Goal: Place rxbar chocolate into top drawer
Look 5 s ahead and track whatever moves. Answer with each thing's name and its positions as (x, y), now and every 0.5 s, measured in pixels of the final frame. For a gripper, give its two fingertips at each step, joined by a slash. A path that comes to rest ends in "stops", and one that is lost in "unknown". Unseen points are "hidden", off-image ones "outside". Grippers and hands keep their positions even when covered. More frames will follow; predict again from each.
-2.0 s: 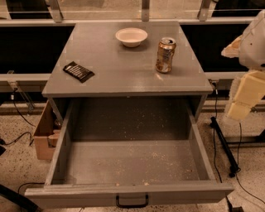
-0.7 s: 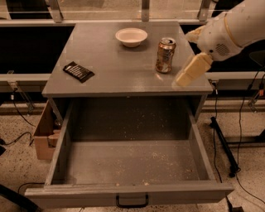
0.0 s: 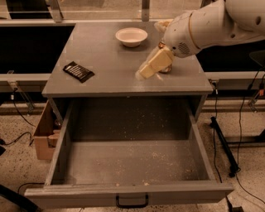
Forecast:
robot gripper: (138, 77)/(155, 25) (128, 74)/(147, 24) (108, 67)/(128, 22) (88, 67)/(111, 25) (79, 76)/(104, 35) (76, 77)/(100, 38) (74, 78)/(98, 40) (72, 81)/(96, 44) (70, 84)/(94, 51) (70, 82)/(89, 57) (73, 77)/(80, 66)

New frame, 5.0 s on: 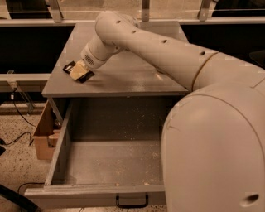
black rxbar chocolate bar: (78, 72) (81, 70) (84, 68) (94, 66) (119, 66) (138, 91) (157, 117) (159, 130) (146, 136) (136, 141) (134, 142)
robot gripper: (73, 77)/(80, 66) (76, 75)/(83, 64) (80, 72)/(86, 62) (91, 71)/(97, 60) (118, 70)/(123, 59) (137, 97)/(143, 84) (157, 124)/(162, 109) (159, 137)/(163, 122) (146, 142)/(149, 127) (135, 147)/(139, 133) (133, 148)/(137, 135)

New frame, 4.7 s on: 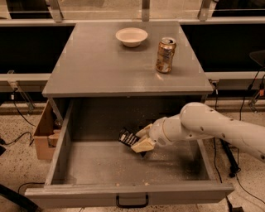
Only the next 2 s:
robot gripper: (133, 148)/(137, 135) (133, 148)/(137, 135) (133, 151)/(140, 131) (134, 155)/(145, 125) (134, 159)/(149, 118)

